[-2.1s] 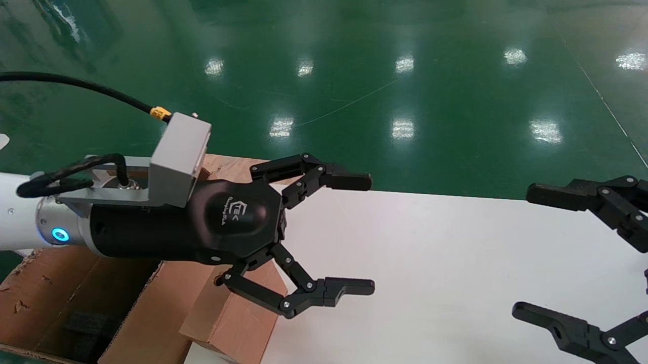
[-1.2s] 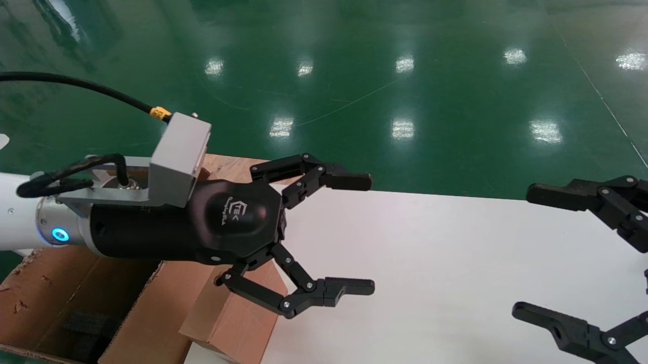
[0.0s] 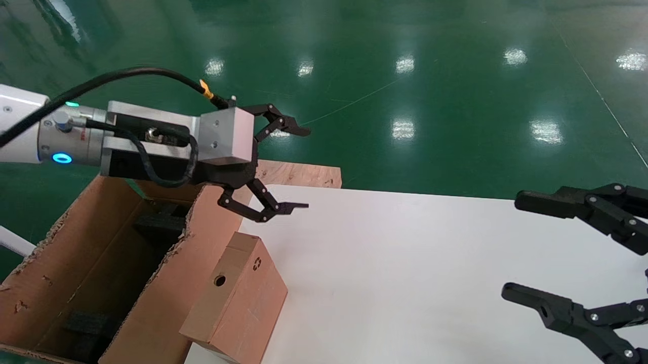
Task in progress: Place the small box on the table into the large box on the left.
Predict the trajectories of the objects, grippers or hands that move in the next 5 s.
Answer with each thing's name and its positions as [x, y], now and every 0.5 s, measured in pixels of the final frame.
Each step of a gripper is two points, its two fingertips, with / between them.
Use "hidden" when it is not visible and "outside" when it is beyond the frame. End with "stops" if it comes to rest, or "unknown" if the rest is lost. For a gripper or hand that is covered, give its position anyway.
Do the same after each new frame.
left gripper: [310, 132]/[308, 205] [312, 133]/[309, 206] [304, 213]/[300, 276] [309, 213]/[308, 277] [307, 216]/[314, 275] [292, 212]/[311, 260] [285, 201]/[307, 246] [268, 195]/[293, 239] [247, 208]/[274, 251] [233, 229]/[261, 273] [219, 250]/[248, 295]
right gripper: [515, 200]/[502, 291] [522, 195]/[508, 302] [527, 193]/[513, 308] [525, 194]/[510, 304] [523, 195]/[509, 303] [513, 205]/[501, 284] [503, 222]/[496, 259] [500, 234]/[498, 245] stops

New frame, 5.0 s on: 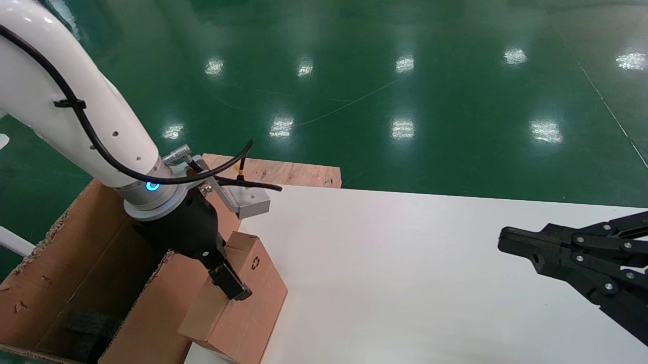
small cardboard box: [235, 299] [235, 299] [235, 299] [235, 299] [231, 302] [205, 262] [164, 194] [124, 125] [103, 137] [98, 198] [107, 235]
left gripper: [219, 250]/[248, 295] [223, 257]/[252, 303] [223, 257]/[251, 302] [223, 259]/[250, 301] [223, 268]/[246, 295] [198, 232]/[218, 250] [154, 163]/[175, 180] [111, 94]/[133, 109] [91, 101]/[113, 116] [93, 156]/[113, 172] [108, 191]/[129, 209]
right gripper: [500, 236]/[498, 244] [500, 236]/[498, 244] [500, 236]/[498, 244] [501, 221]/[495, 257] [513, 204]/[501, 285] [520, 197]/[507, 299] [524, 195]/[510, 303] [527, 193]/[512, 307] stops

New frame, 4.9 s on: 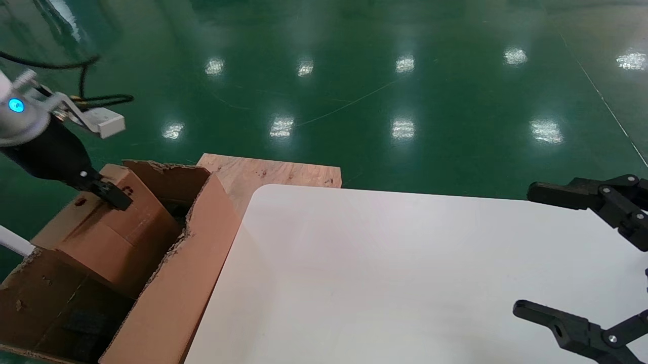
small cardboard box: [107, 232] [106, 249] [86, 249] [77, 251] [77, 255] [79, 258] [77, 251] [89, 258] [87, 280] [85, 269] [83, 258]
left gripper: [107, 188]/[129, 205] [110, 203]/[132, 222] [92, 206]/[111, 224] [83, 210]/[103, 228] [83, 215]/[102, 233] [82, 219]/[101, 238] [80, 214]/[99, 232] [92, 219]/[111, 237] [93, 238]/[114, 257] [89, 230]/[109, 248] [84, 222]/[104, 239]

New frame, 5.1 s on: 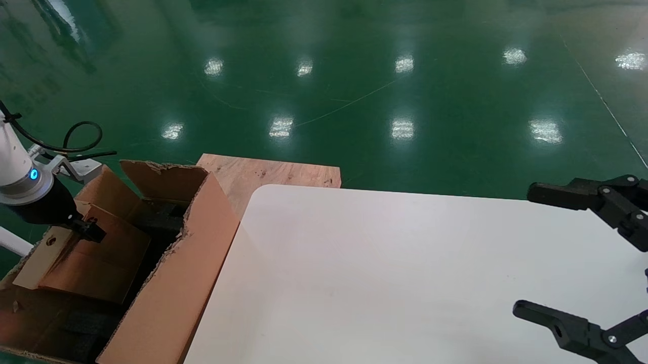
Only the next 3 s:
small cardboard box: [83, 256] [102, 266] [120, 277] [132, 283] stops
left gripper: [83, 220]/[103, 238] [85, 212]/[106, 235] [88, 203]/[110, 231] [142, 175]/[166, 207] [273, 117]/[302, 150] [297, 114]/[328, 150] [334, 141]/[361, 183]

